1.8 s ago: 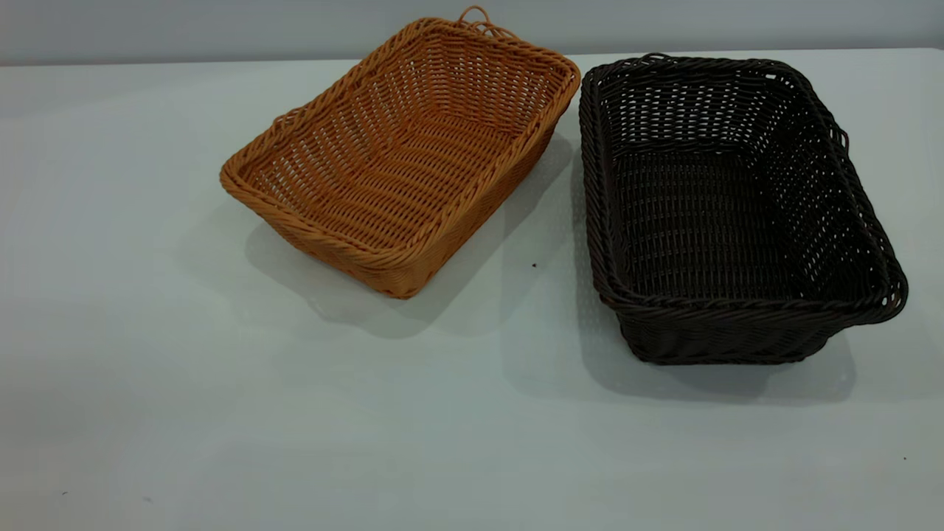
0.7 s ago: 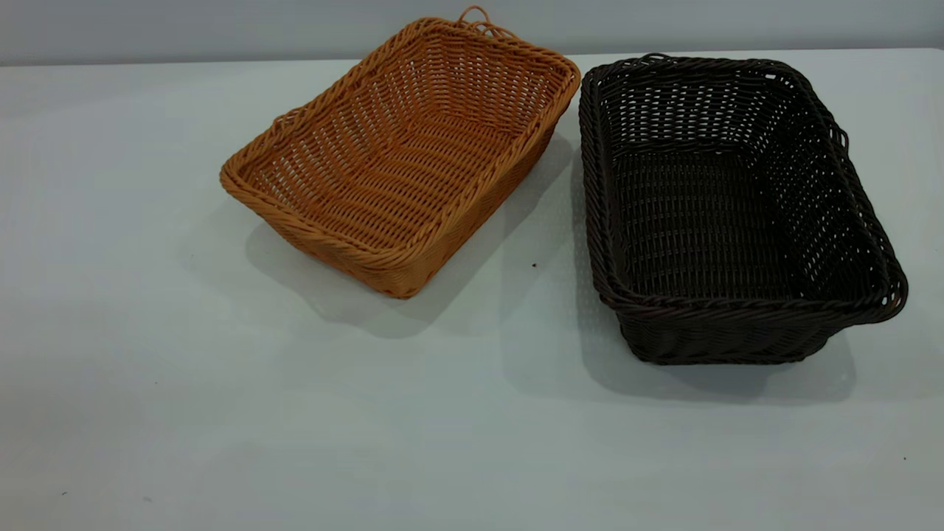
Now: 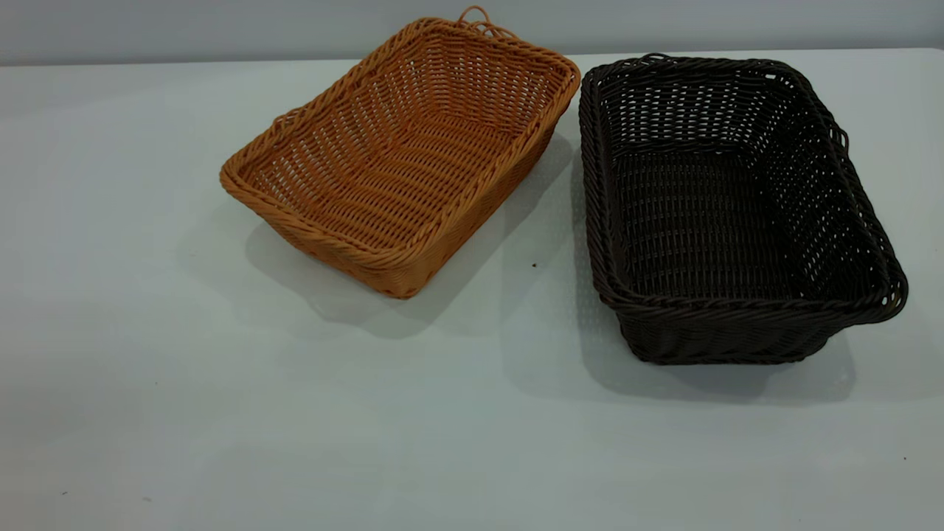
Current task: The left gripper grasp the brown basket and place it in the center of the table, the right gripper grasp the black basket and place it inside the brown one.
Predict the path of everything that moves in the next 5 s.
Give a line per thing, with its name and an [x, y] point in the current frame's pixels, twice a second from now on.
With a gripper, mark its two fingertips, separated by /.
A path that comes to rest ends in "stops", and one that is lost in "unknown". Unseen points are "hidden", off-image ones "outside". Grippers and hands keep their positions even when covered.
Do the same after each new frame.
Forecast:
brown wicker basket: [401, 158] [401, 158] [401, 158] [401, 158] [401, 158] [401, 158] [406, 155] [345, 99] [280, 46] [267, 23] [269, 16]
robot's left gripper: outside outside outside outside [265, 28]/[308, 45] [321, 91]/[358, 107] [343, 131]/[363, 140] [294, 61]/[300, 63] outside outside outside
robot's right gripper: outside outside outside outside outside outside outside [886, 147]/outside [787, 207]/[871, 276] [662, 218]/[739, 285] [637, 291]/[703, 356]

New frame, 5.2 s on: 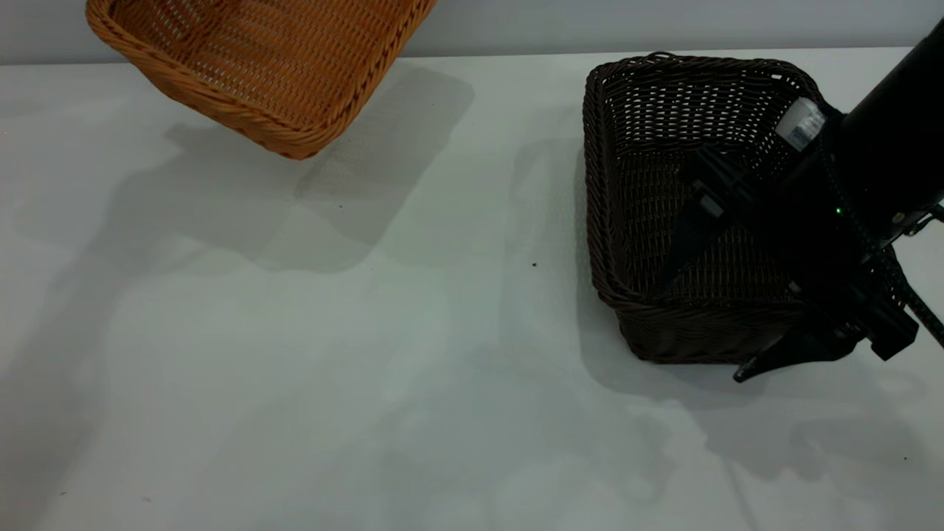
brown wicker basket: [270, 15] [270, 15] [270, 15] [268, 22] [261, 56] [353, 172] [450, 261] [444, 271] stops
black wicker basket: [737, 209] [737, 207] [721, 190] [672, 176] [764, 124] [841, 5] [819, 4] [814, 8] [740, 24] [569, 58] [491, 92]
robot's left gripper: outside outside outside outside outside [362, 102]/[362, 107] [464, 189]/[463, 195] [469, 176]/[468, 203] [341, 20]/[361, 49] outside outside
robot's right gripper: [652, 315]/[716, 375] [697, 295]/[756, 356] [731, 278]/[775, 323] [788, 260]/[799, 269] [918, 135]/[927, 142] outside outside outside outside outside [697, 54]/[706, 62]

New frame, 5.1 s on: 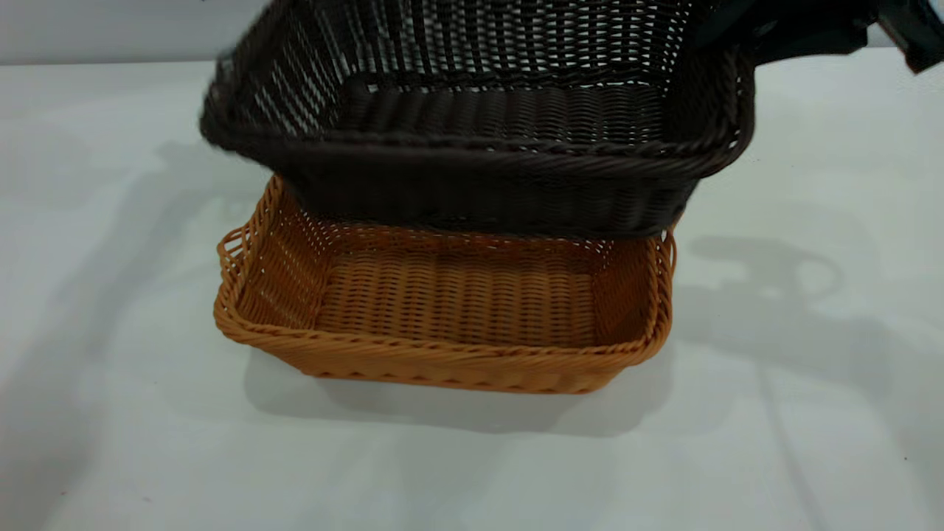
black wicker basket: [481, 97] [452, 152] [458, 183] [425, 219] [430, 230] [436, 242] stops
robot's right gripper: [692, 58]/[700, 66] [662, 115]/[670, 123] [652, 157]/[661, 164] [622, 223]/[630, 230] [602, 197]/[652, 237] outside outside stops

